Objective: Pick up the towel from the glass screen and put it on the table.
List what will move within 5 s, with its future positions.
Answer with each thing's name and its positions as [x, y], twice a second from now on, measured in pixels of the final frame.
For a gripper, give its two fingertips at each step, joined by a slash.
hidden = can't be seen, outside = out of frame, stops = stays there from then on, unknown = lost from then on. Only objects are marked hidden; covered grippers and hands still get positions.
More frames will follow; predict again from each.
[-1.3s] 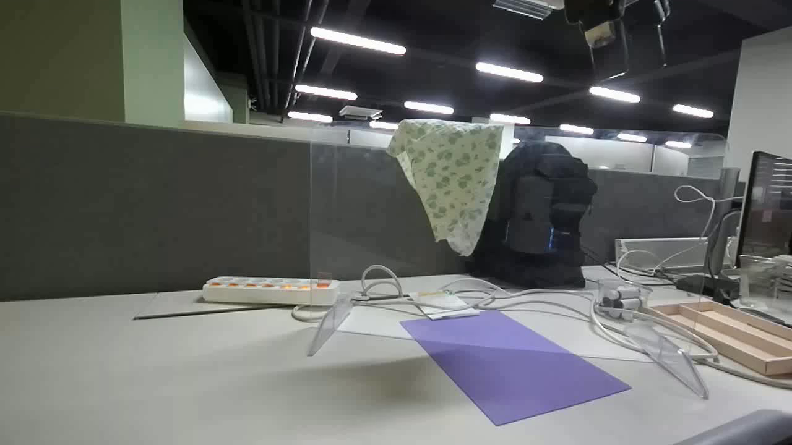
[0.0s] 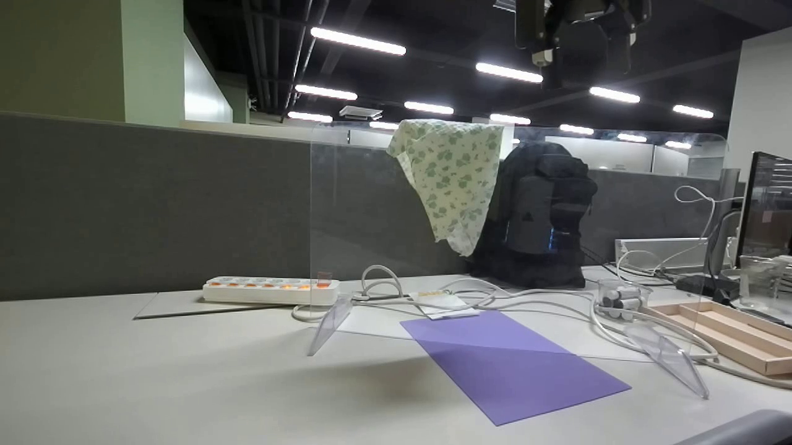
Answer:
green patterned towel: [452, 173] [452, 173] [452, 173] [452, 173] [450, 174] [442, 176] [434, 176] [421, 174] [401, 170] [383, 221] [353, 328]
black robot gripper: [551, 83]/[622, 77] [528, 75]/[597, 78] [513, 69]/[578, 76] [502, 78]/[562, 82] [480, 109]/[534, 112] [465, 128]/[503, 130] [459, 142]/[476, 143] [449, 152]/[453, 153] [418, 175]/[421, 176] [386, 211]/[390, 212] [357, 248]/[366, 245]

